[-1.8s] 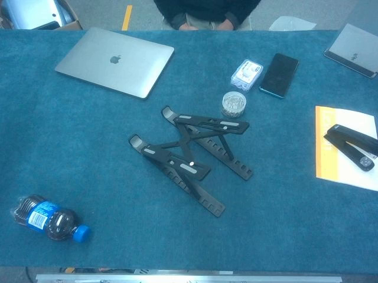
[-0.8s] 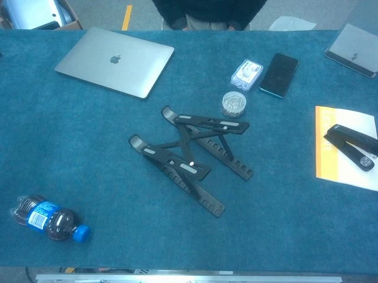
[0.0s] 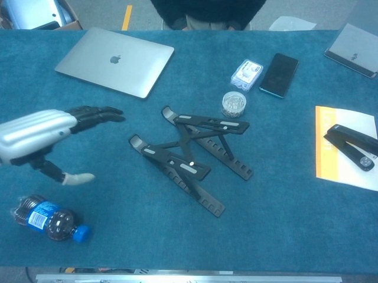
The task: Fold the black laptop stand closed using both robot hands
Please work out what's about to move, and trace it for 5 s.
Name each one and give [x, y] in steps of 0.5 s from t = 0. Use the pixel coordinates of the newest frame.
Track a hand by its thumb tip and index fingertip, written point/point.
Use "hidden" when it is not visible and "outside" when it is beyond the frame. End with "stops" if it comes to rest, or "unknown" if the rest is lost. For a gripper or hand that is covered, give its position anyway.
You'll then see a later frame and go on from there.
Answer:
black laptop stand: [191, 153] [191, 153] [191, 153] [191, 153] [190, 147] [188, 137] [183, 124] [177, 116] [172, 112] [169, 110] [168, 109]
left robot hand: [94, 176]/[125, 119] [139, 189]/[165, 133] [163, 186]/[184, 130] [179, 177]/[191, 120] [181, 164]/[187, 108] [176, 144]/[176, 90] [161, 115]/[158, 62] [152, 98]/[148, 50] [151, 96]/[148, 50] [147, 104]/[150, 57] [142, 108]/[150, 59]

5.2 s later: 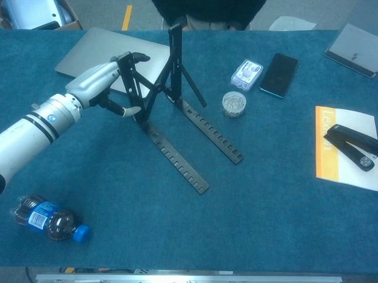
left robot hand: [141, 108]/[149, 58] [130, 104]/[139, 52] [122, 100]/[131, 47] [118, 96]/[127, 43] [117, 94]/[126, 40] [116, 94]/[124, 40] [113, 94]/[120, 40] [109, 94]/[116, 40] [106, 95]/[113, 40] [104, 97]/[112, 41] [106, 107]/[116, 50]
right robot hand: outside [325, 81]/[322, 3] [298, 93]/[289, 19] [256, 101]/[242, 41] [220, 98]/[206, 62] [196, 101]/[184, 77] [188, 101]/[178, 79] [186, 101]/[176, 80] [181, 101]/[171, 80] [188, 90]/[176, 66] [219, 55]/[206, 35]

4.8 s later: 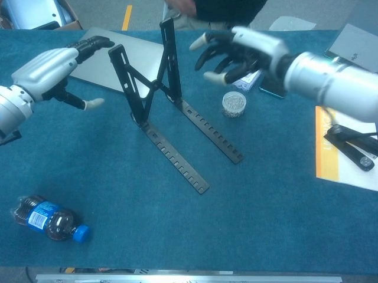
black laptop stand: [165, 107] [167, 109] [170, 112] [177, 122] [183, 132] [187, 140] [187, 140] [187, 140] [187, 140] [187, 140] [184, 140]
left robot hand: [104, 101]/[114, 44] [110, 117]/[120, 57] [110, 131]/[128, 71] [109, 142]/[137, 84] [108, 139]/[137, 86] [108, 135]/[139, 87] [114, 137]/[146, 94] [121, 139]/[153, 100] [126, 141]/[155, 102] [132, 143]/[159, 104] [137, 146]/[162, 107]
right robot hand: [204, 75]/[190, 48] [241, 24]/[230, 15] [259, 1]/[250, 0] [257, 10]/[252, 0] [251, 60]/[236, 28] [247, 108]/[219, 55] [256, 123]/[214, 73] [260, 135]/[214, 96] [250, 142]/[203, 114] [242, 144]/[193, 119] [232, 146]/[183, 124]

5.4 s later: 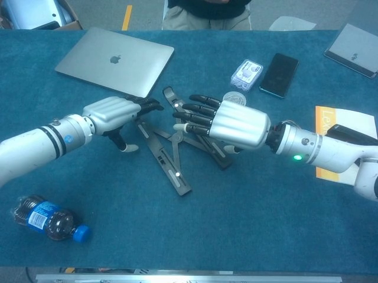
black laptop stand: [178, 140] [173, 140] [167, 140] [163, 140] [160, 140] [158, 140] stops
left robot hand: [138, 147]/[164, 108] [140, 150]/[165, 110] [143, 151]/[168, 111] [145, 155]/[169, 114] [146, 157]/[169, 117] [144, 156]/[168, 116] [135, 144]/[164, 106] [129, 133]/[158, 97] [120, 131]/[149, 97] [116, 132]/[144, 98] [126, 139]/[153, 103]
right robot hand: [224, 149]/[174, 127] [217, 152]/[166, 132] [210, 154]/[158, 134] [205, 156]/[152, 137] [200, 156]/[146, 139] [198, 155]/[144, 135] [198, 152]/[147, 129] [200, 151]/[149, 127] [201, 152]/[150, 129] [200, 154]/[149, 131] [194, 153]/[141, 132]

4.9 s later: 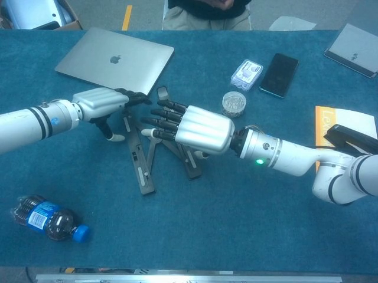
left robot hand: [125, 139]/[151, 103] [135, 141]/[162, 105] [139, 143]/[164, 106] [106, 115]/[133, 73] [85, 104]/[108, 59] [77, 101]/[97, 54] [76, 102]/[96, 55] [74, 101]/[94, 54] [74, 102]/[94, 55] [71, 97]/[89, 48] [46, 77]/[58, 19]
right robot hand: [194, 153]/[141, 132] [192, 153]/[138, 132] [185, 152]/[132, 129] [186, 154]/[134, 123] [184, 154]/[125, 133] [186, 154]/[126, 146] [189, 158]/[130, 153] [182, 161]/[123, 154] [173, 161]/[121, 150] [179, 148]/[125, 127] [231, 99]/[193, 52]

